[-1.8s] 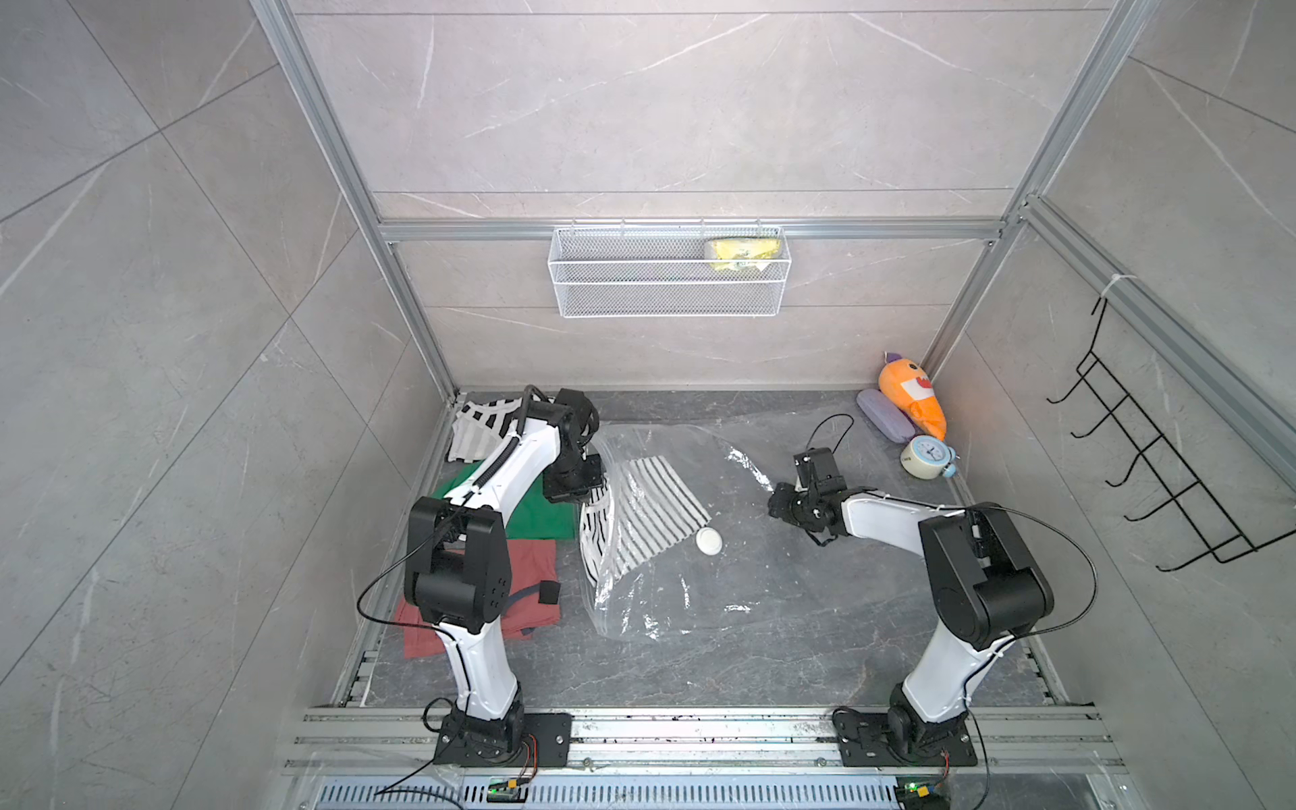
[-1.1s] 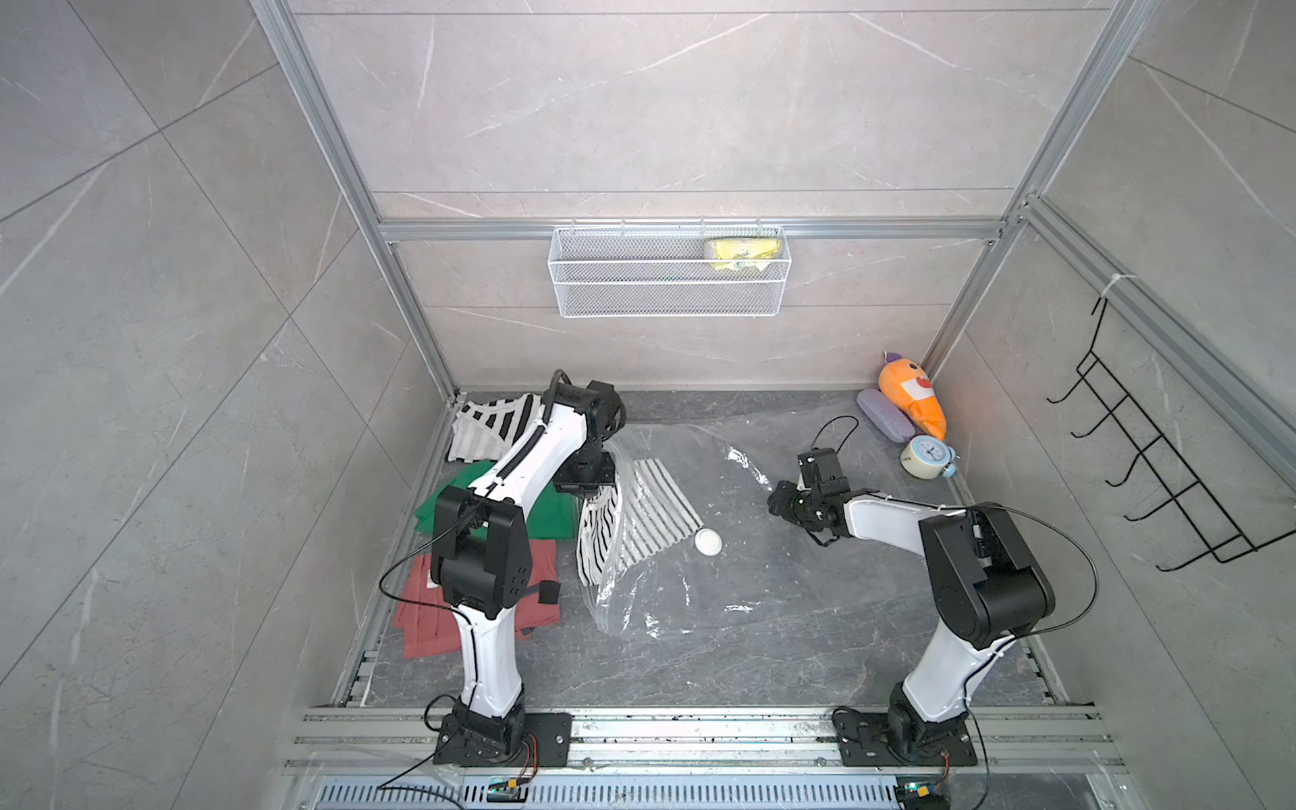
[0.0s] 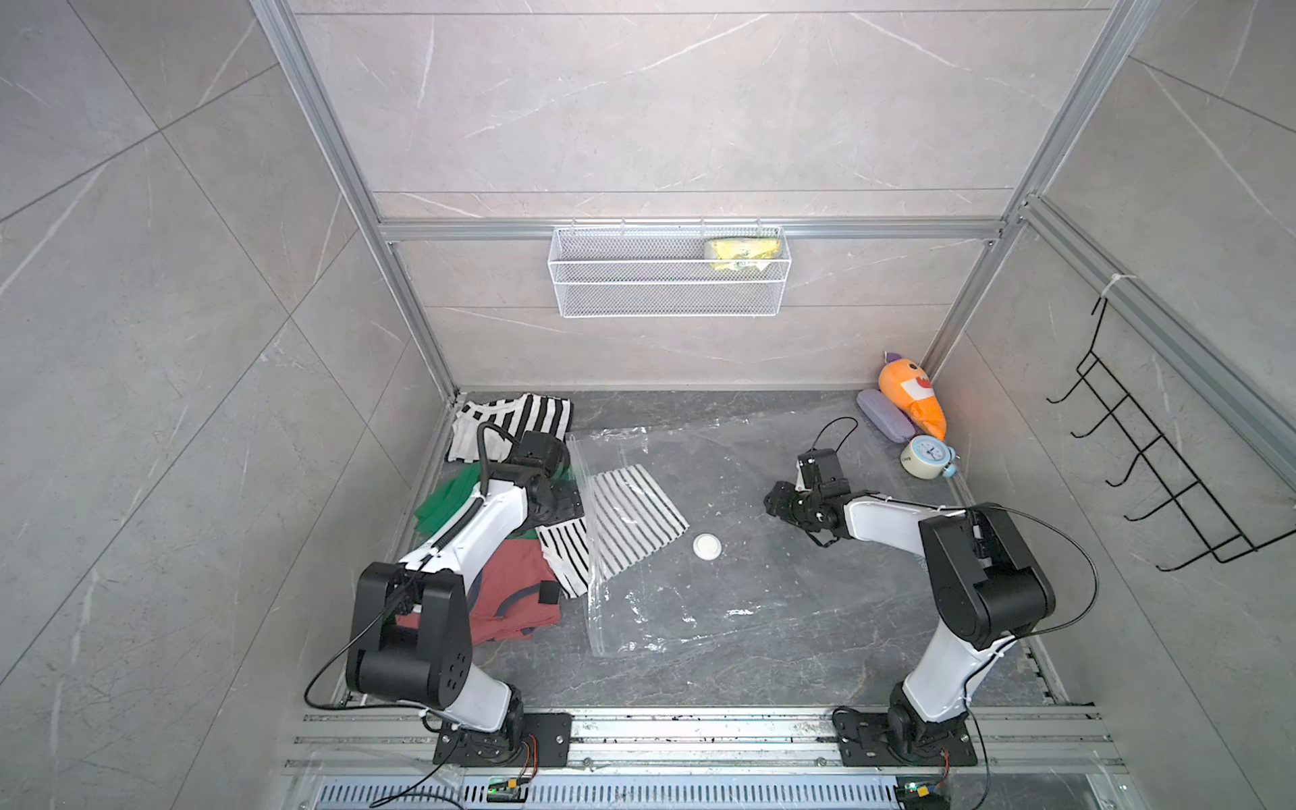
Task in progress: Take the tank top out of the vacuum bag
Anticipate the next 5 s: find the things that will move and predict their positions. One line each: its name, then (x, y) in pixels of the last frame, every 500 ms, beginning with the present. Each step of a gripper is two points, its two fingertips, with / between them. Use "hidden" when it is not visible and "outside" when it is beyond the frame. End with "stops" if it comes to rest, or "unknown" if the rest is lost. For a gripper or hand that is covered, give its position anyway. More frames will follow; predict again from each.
thin-striped black and white tank top: (614, 524) (614, 524) (614, 524) (615, 524) (610, 521) (593, 517) (548, 496) (589, 429) (625, 380) (639, 397) (653, 415)
robot's left gripper: (530, 521)/(571, 509) (528, 540)/(563, 521) (540, 537)/(569, 521) (558, 534)/(579, 522) (567, 534)/(569, 532) (559, 510)/(562, 509) (520, 472)/(523, 470) (539, 376)/(543, 375) (645, 335)/(649, 334) (681, 375)/(683, 375) (621, 422)/(623, 421)

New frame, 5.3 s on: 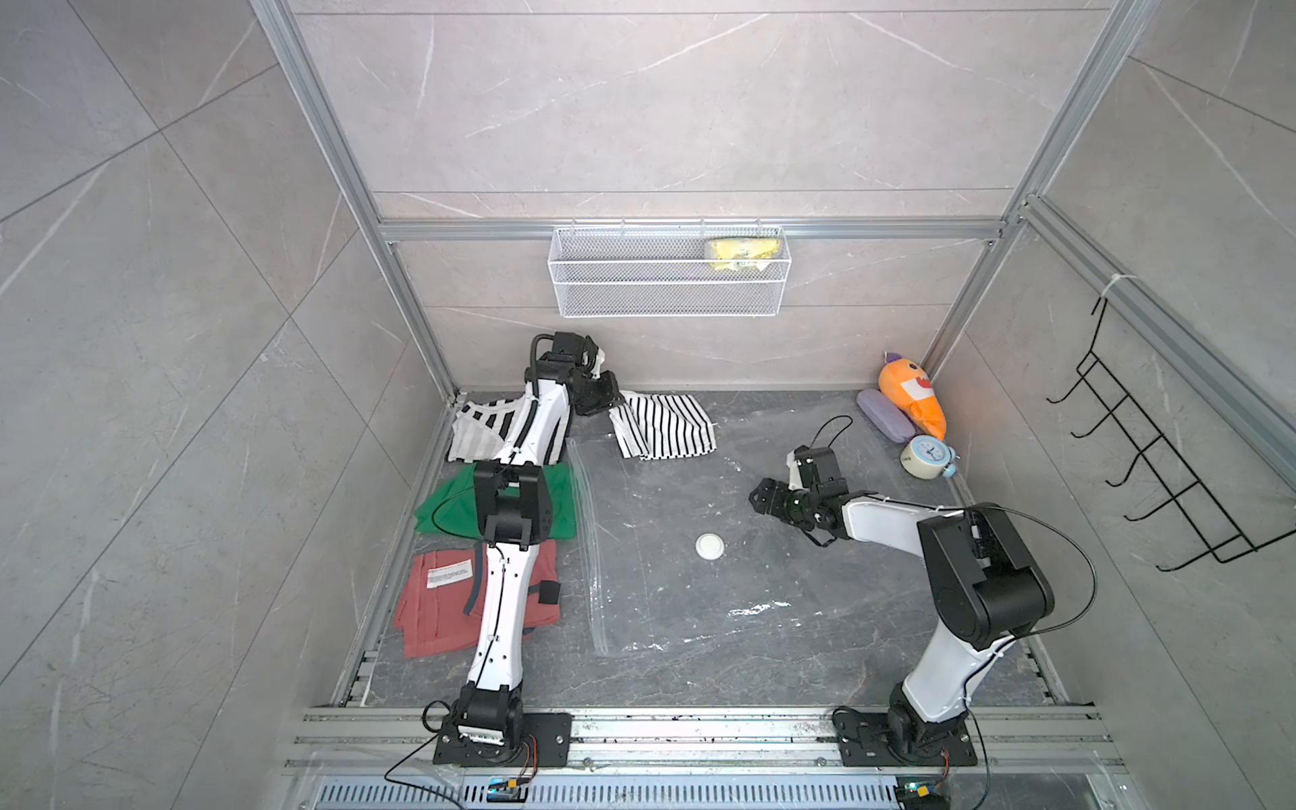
robot's left gripper: (621, 401)/(624, 400) (585, 411)/(621, 398) (588, 434)/(630, 419) (597, 451)/(624, 438) (609, 453)/(616, 450) (598, 425)/(609, 421) (598, 439)/(609, 436) (611, 444)/(619, 441) (593, 435)/(605, 432) (612, 439)/(622, 437) (598, 444)/(605, 442)

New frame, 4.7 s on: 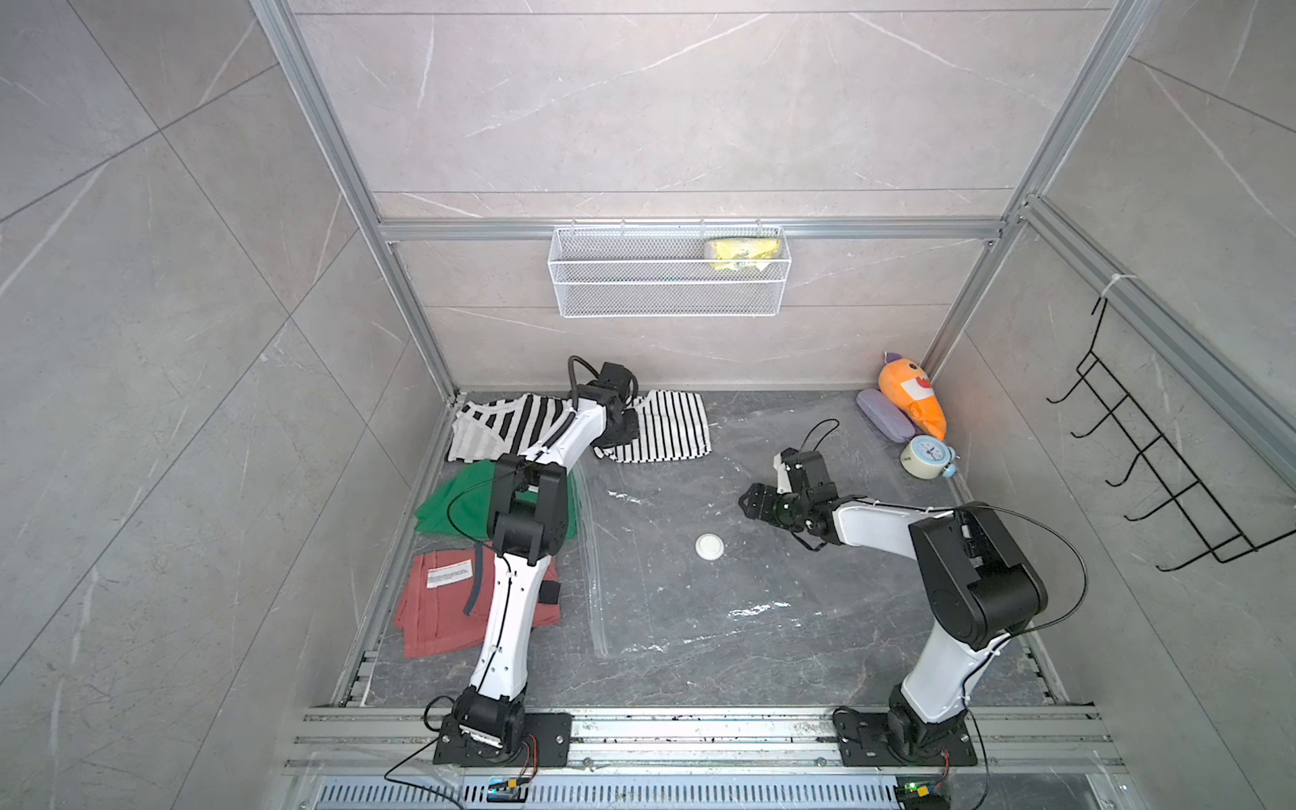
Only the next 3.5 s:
robot's left gripper: (617, 439)/(624, 437) (596, 446)/(603, 444) (587, 438)/(599, 434) (565, 406)/(606, 390) (472, 508)/(523, 491) (479, 524)/(528, 513) (488, 524)/(538, 516) (493, 524)/(542, 519)
robot's right gripper: (740, 502)/(769, 510) (743, 501)/(772, 510) (746, 501)/(776, 509) (746, 470)/(781, 474) (814, 474)/(863, 480) (816, 506)/(865, 503) (811, 500)/(864, 497) (823, 497)/(875, 498)

